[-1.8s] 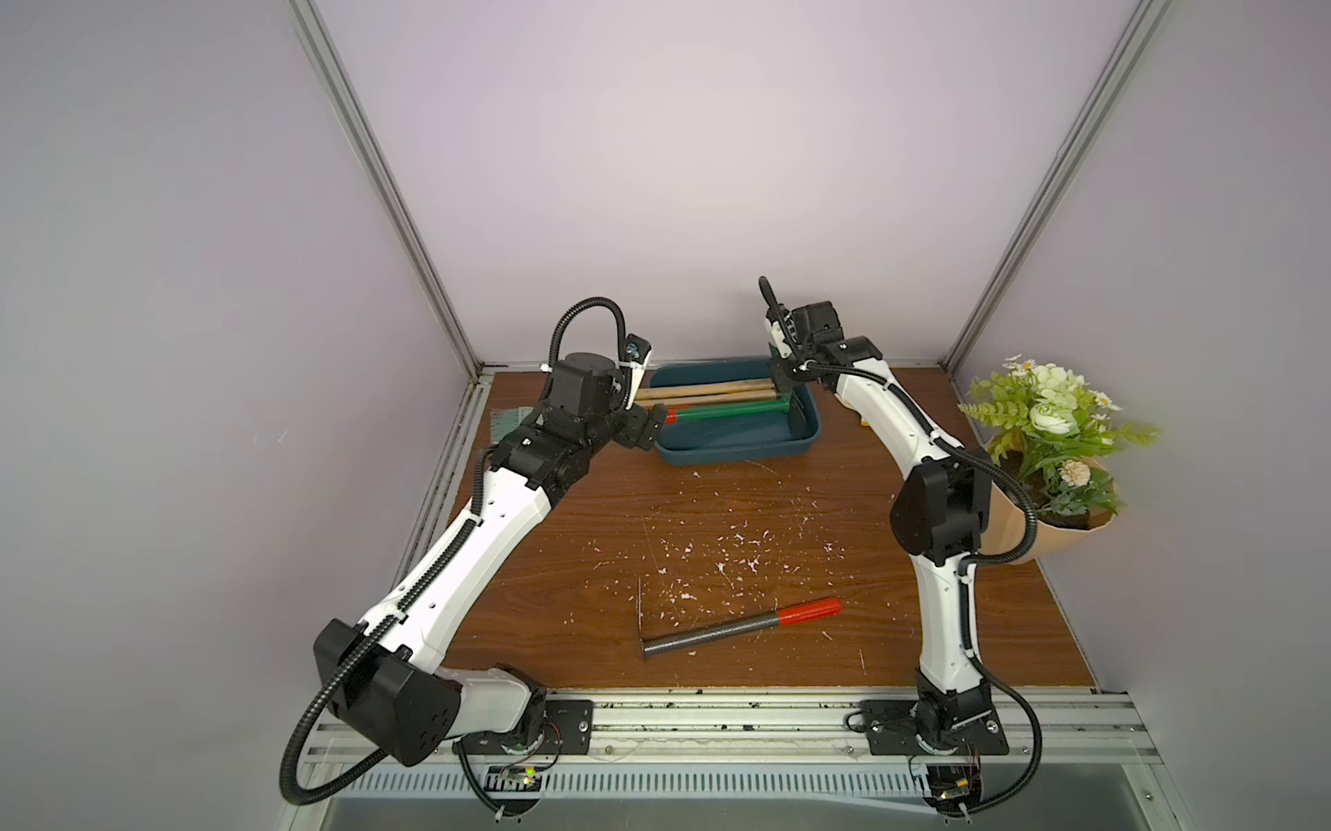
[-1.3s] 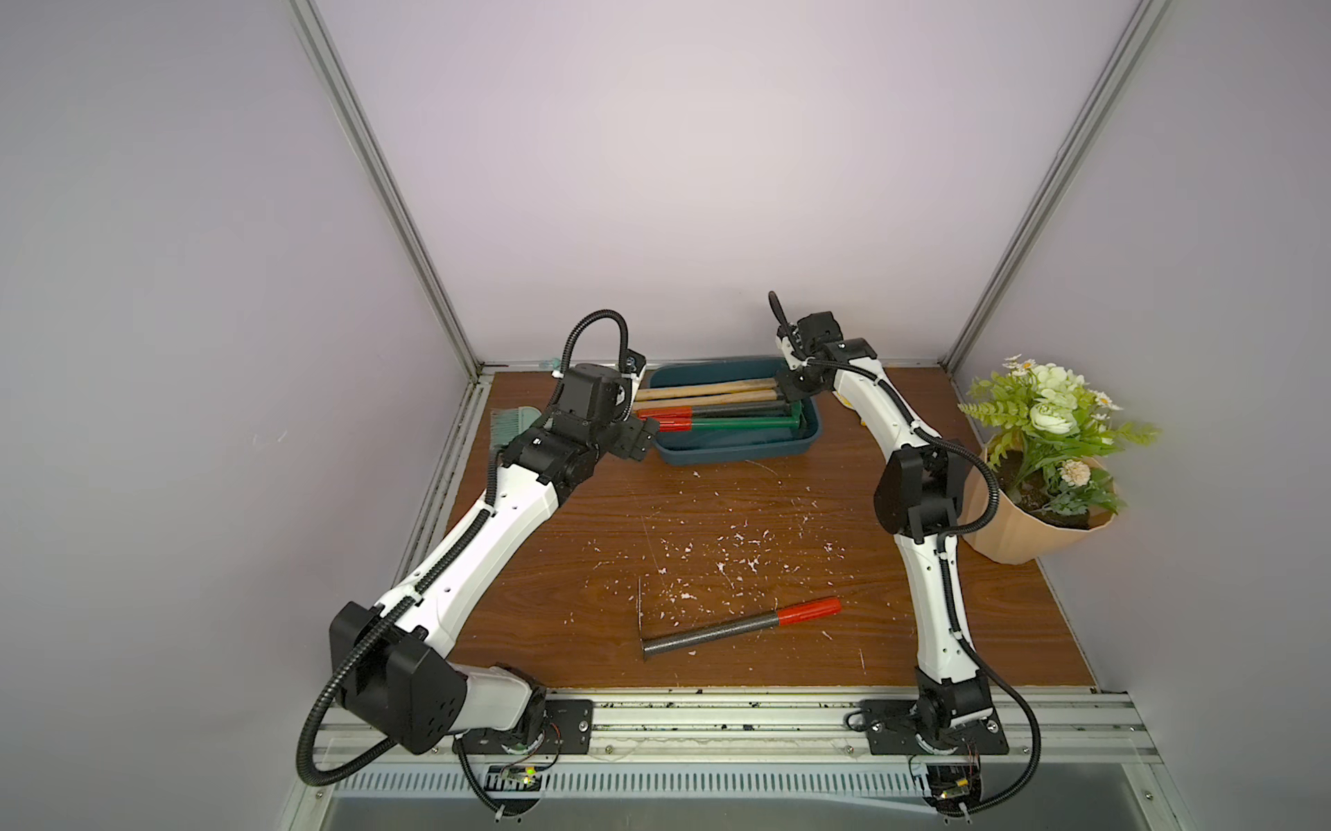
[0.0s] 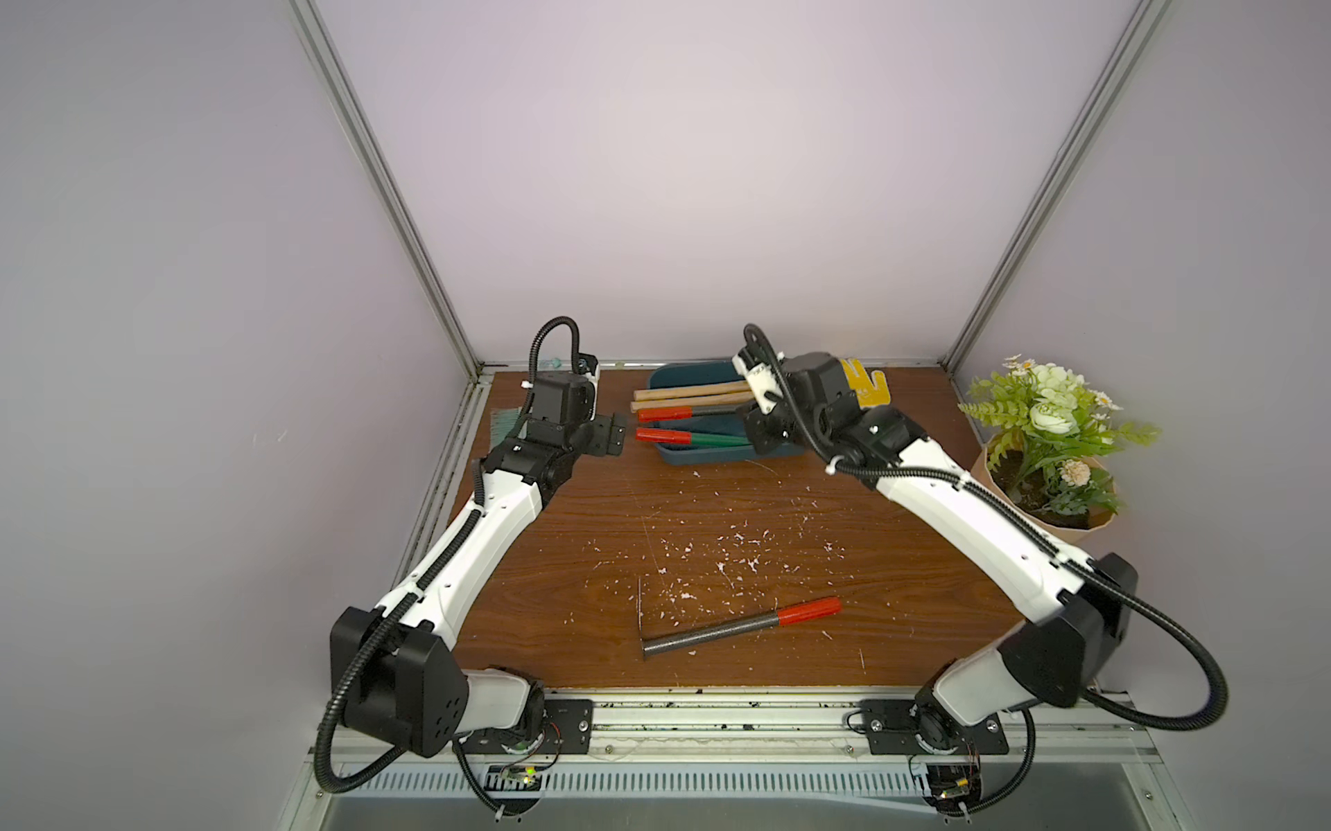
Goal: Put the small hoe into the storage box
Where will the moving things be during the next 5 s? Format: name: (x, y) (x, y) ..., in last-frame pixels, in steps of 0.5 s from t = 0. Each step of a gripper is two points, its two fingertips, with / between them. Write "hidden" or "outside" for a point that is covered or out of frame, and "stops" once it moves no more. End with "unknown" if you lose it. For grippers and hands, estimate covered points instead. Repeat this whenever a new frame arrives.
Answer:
grey hoe with red grip: (734, 625) (734, 625) (734, 625) (732, 621) (728, 542) (721, 445) (695, 371) (663, 379) (655, 376) (650, 374) (641, 376)
robot's left gripper: (565, 409)/(618, 420) (534, 443)/(588, 434) (518, 446)/(574, 431) (518, 447)/(574, 431) (521, 447)/(577, 433) (561, 457)/(614, 456) (599, 440)/(646, 448) (629, 385)/(677, 401) (636, 363)/(666, 372) (648, 361)/(660, 365) (637, 365)/(649, 368)
robot's right gripper: (742, 411)/(749, 407) (659, 568)/(673, 561) (636, 594)/(654, 587) (632, 595)/(646, 589) (650, 561)/(651, 560) (663, 378)/(664, 378) (669, 293)/(669, 294) (650, 305)/(650, 306) (638, 305)/(639, 306) (649, 298)/(650, 299) (708, 323)/(718, 333)

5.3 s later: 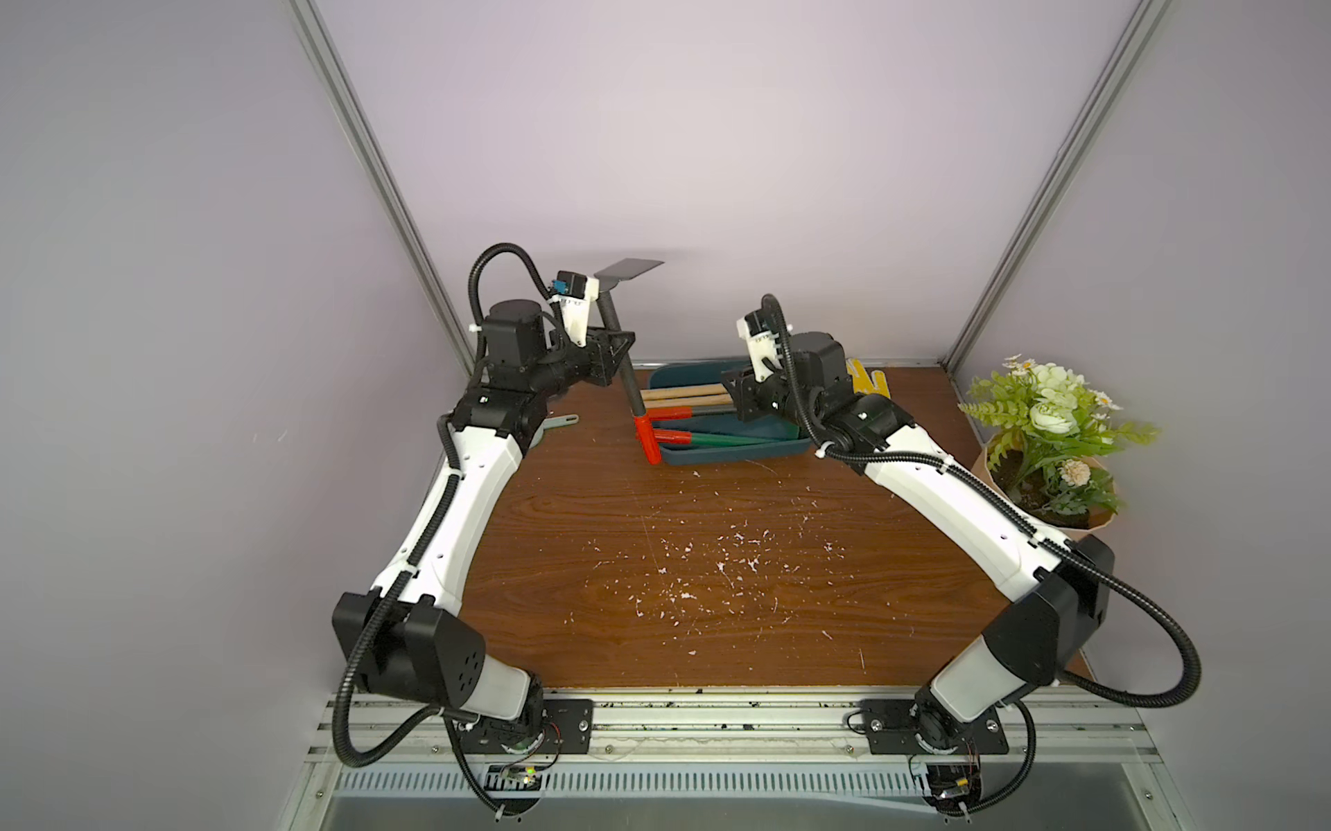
grey hoe with red grip: (630, 368) (651, 470) (668, 493) (669, 503) (668, 505) (683, 485) (702, 465) (713, 457) (705, 448) (686, 419) (684, 407)
robot's left gripper: (625, 335)/(635, 337) (659, 426)/(666, 427) (682, 440)/(688, 444) (688, 453)/(694, 457) (691, 456)/(696, 459) (691, 451)/(699, 457) (695, 471)/(700, 479) (707, 476)/(709, 484) (713, 481)/(713, 487) (673, 427)/(682, 434) (664, 416)/(671, 426)
robot's right gripper: (720, 377)/(730, 374) (744, 390)/(755, 375) (721, 409)/(729, 392) (712, 400)/(719, 382) (705, 397)/(706, 396) (747, 394)/(748, 393) (779, 375)/(780, 374) (785, 375)/(786, 375) (782, 374)/(783, 373) (798, 380)/(817, 365) (834, 384)/(854, 373)

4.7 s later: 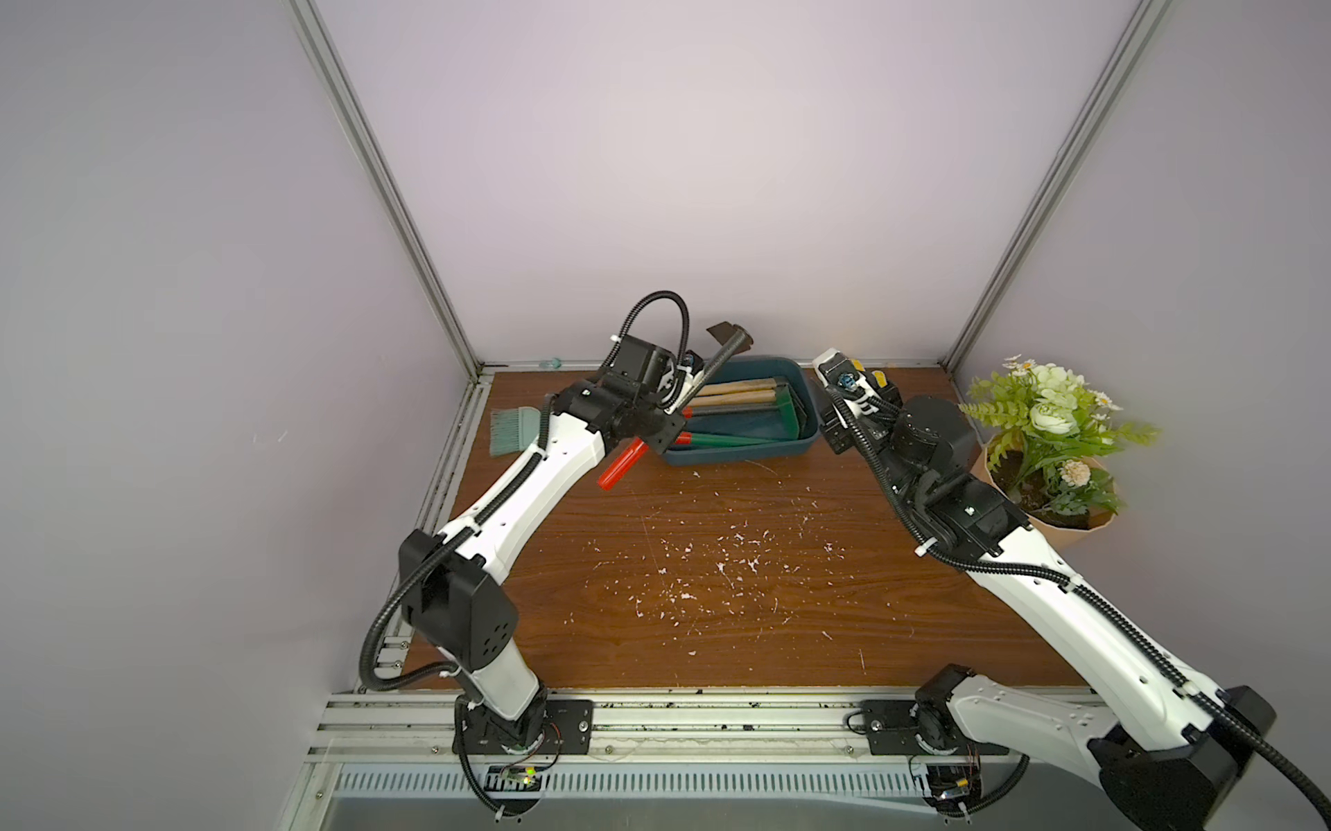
grey hoe with red grip: (678, 407) (688, 407) (701, 399) (705, 395) (712, 400) (714, 406) (716, 417) stops
robot's left gripper: (665, 414)/(675, 422) (668, 400)/(674, 411) (685, 395)/(687, 406) (694, 391)/(693, 402) (702, 395)/(702, 405) (704, 398)/(704, 408) (707, 391)/(707, 422) (722, 337)/(736, 384) (640, 350)/(682, 378) (525, 464)/(578, 464) (513, 493)/(564, 488)
robot's right gripper: (812, 380)/(832, 366) (843, 392)/(862, 382) (850, 401)/(868, 393) (862, 408)/(879, 401) (852, 414)/(867, 409) (846, 414)/(860, 409) (839, 401)/(853, 396) (819, 405)/(832, 400) (824, 416)/(846, 407) (865, 498)/(918, 495) (876, 496)/(930, 499)

